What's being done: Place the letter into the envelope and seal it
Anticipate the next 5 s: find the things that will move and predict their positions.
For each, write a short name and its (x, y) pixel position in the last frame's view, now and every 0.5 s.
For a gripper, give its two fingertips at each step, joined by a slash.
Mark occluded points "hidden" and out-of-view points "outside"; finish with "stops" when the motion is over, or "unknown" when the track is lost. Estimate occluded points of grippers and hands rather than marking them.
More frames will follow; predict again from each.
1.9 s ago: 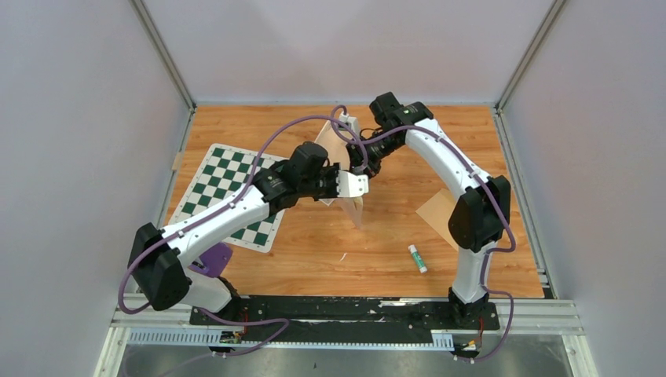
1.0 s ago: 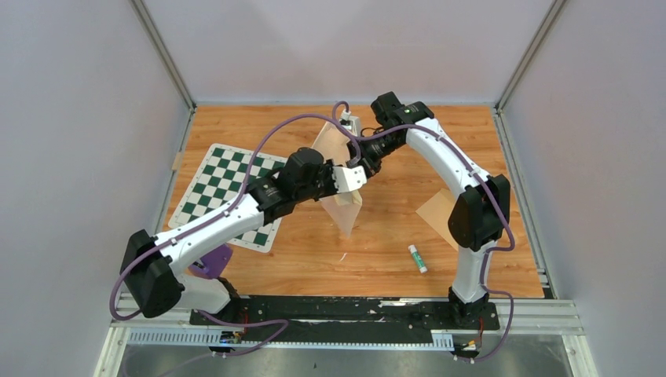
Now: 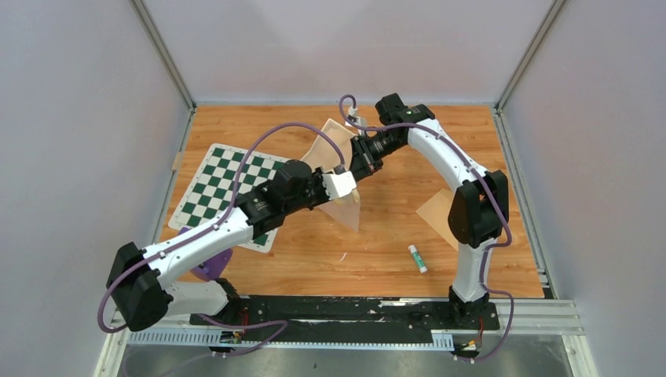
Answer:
pink envelope with cream flap: (344, 202) (343, 206) (350, 203) (360, 201) (362, 200) (365, 198) (366, 198) (365, 198) (364, 198) (364, 200) (355, 195)
robot's left gripper: (329, 183)/(329, 183) (329, 183)/(329, 183) (334, 188)/(334, 188) (344, 196)/(344, 196) (344, 195)/(344, 195) (348, 194)/(348, 194) (346, 200)/(346, 200) (349, 184)/(349, 184) (350, 189)/(350, 189) (353, 186)/(350, 195) (325, 139)/(327, 167)

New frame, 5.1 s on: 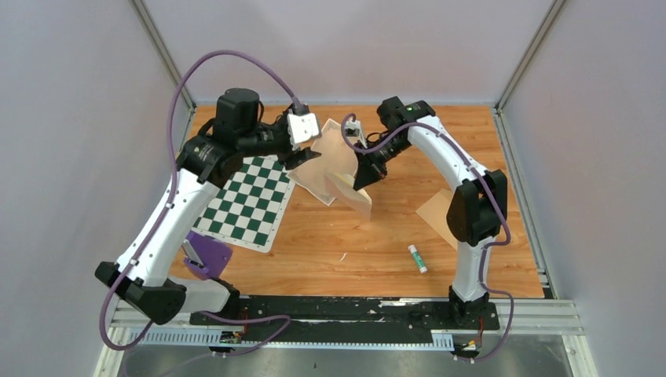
pink envelope with cream flap: (352, 194) (334, 198) (326, 191) (322, 194) (322, 195) (322, 195) (326, 190) stops
robot's left gripper: (315, 130)/(320, 154) (321, 159)/(323, 170) (326, 168)/(327, 174) (328, 174)/(328, 180) (329, 180)/(329, 180) (329, 179)/(329, 179) (332, 170)/(332, 170) (334, 164)/(334, 164) stops
robot's right gripper: (355, 189)/(355, 189) (348, 191)/(348, 190) (339, 190)/(339, 189) (336, 187)/(336, 186) (336, 187)/(336, 186) (348, 176)/(348, 166) (345, 187)/(344, 173) (336, 180)/(335, 167) stops

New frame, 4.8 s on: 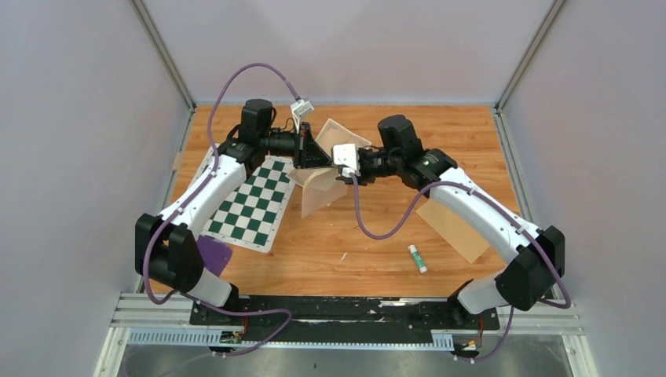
pink envelope with cream flap: (324, 190) (325, 181) (326, 177) (327, 178) (333, 196) (337, 202) (336, 203) (335, 210) stops
robot's left gripper: (335, 164)/(335, 164) (336, 164)/(336, 164) (336, 164)/(336, 164) (335, 165)/(335, 165) (337, 180)/(337, 180) (340, 191)/(340, 191) (341, 187)/(341, 187) stops
robot's right gripper: (336, 179)/(335, 168) (333, 177)/(333, 176) (330, 179)/(330, 178) (329, 175)/(328, 173) (334, 187)/(334, 186) (336, 198)/(336, 197) (339, 195)/(339, 194) (336, 191)/(335, 190) stops

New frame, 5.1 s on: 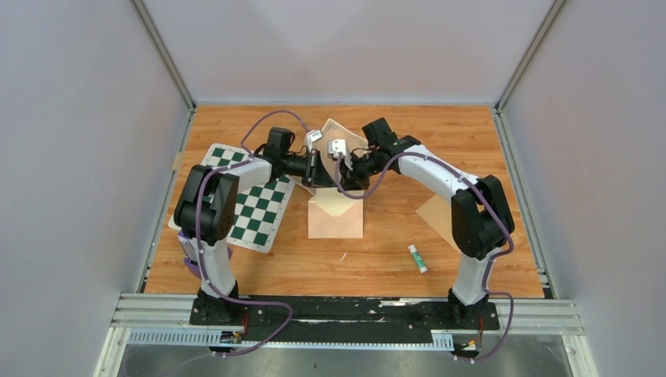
pink envelope with cream flap: (336, 212) (333, 214) (333, 214) (333, 216) (331, 217) (329, 217) (333, 218) (340, 218) (350, 230) (355, 237) (360, 236)
robot's left gripper: (338, 188)/(338, 188) (338, 190)/(338, 190) (338, 189)/(338, 189) (337, 192)/(337, 192) (337, 192)/(337, 192) (336, 191)/(336, 191) (335, 187)/(338, 186) (296, 174)/(311, 170) (300, 239)/(312, 231) (323, 234)/(330, 228) (329, 231)/(336, 225)
robot's right gripper: (338, 191)/(338, 190) (331, 199)/(331, 198) (335, 196)/(335, 195) (336, 198)/(336, 197) (333, 206)/(333, 205) (331, 197)/(331, 196) (335, 198)/(336, 197) (347, 197)/(348, 197) (362, 211)/(362, 211) (364, 223)/(364, 223) (362, 226)/(363, 226)

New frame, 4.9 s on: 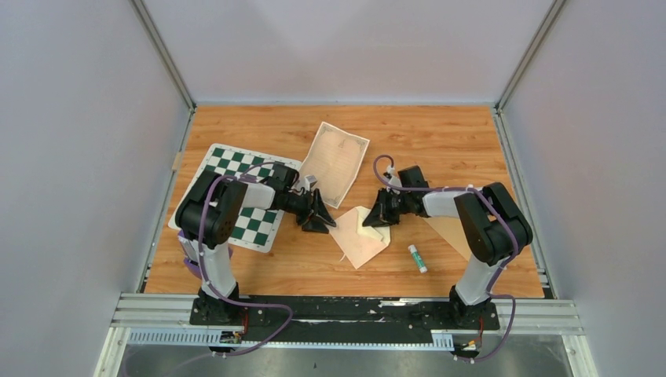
pink envelope with cream flap: (360, 235) (364, 238) (371, 235) (372, 233) (373, 230) (373, 230) (371, 230) (370, 227) stops
robot's left gripper: (329, 231)/(336, 225) (327, 229)/(335, 223) (327, 236)/(337, 230) (332, 236)/(344, 228) (345, 231)/(352, 224) (349, 225)/(350, 224) (349, 221)/(349, 221) (350, 220)/(351, 218) (343, 223)/(355, 213) (346, 228)/(359, 218) (337, 224)/(351, 216)
robot's right gripper: (362, 224)/(363, 225) (362, 222)/(370, 224) (375, 233)/(377, 233) (378, 227)/(379, 227) (377, 219)/(378, 220) (376, 221)/(378, 225) (379, 228)/(379, 228) (375, 228)/(376, 229) (375, 222)/(376, 223) (375, 222)/(375, 223) (378, 215)/(385, 221)

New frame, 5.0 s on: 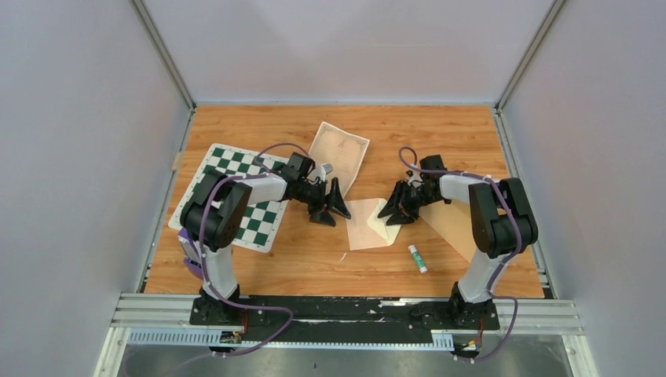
pink envelope with cream flap: (373, 224) (374, 226) (373, 228) (379, 214) (388, 189) (393, 186) (391, 179) stops
tan letter with white border: (331, 164) (331, 164) (331, 164) (331, 164) (331, 164) (331, 164) (331, 164) (331, 164) (333, 163) (341, 149) (350, 123)
robot's left gripper: (335, 223)/(350, 216) (332, 238)/(347, 231) (348, 246)/(360, 239) (348, 244)/(361, 238) (325, 200)/(339, 199) (314, 192)/(330, 193) (299, 164)/(315, 165) (283, 147)/(300, 148) (280, 148)/(296, 148) (289, 148)/(302, 151) (295, 134)/(304, 146)
robot's right gripper: (378, 216)/(385, 222) (379, 223)/(386, 230) (378, 234)/(380, 236) (381, 231)/(382, 232) (389, 196)/(391, 197) (395, 180)/(405, 183) (399, 175)/(413, 178) (374, 131)/(386, 133) (357, 146)/(359, 147) (364, 129)/(364, 129) (372, 116)/(373, 116)

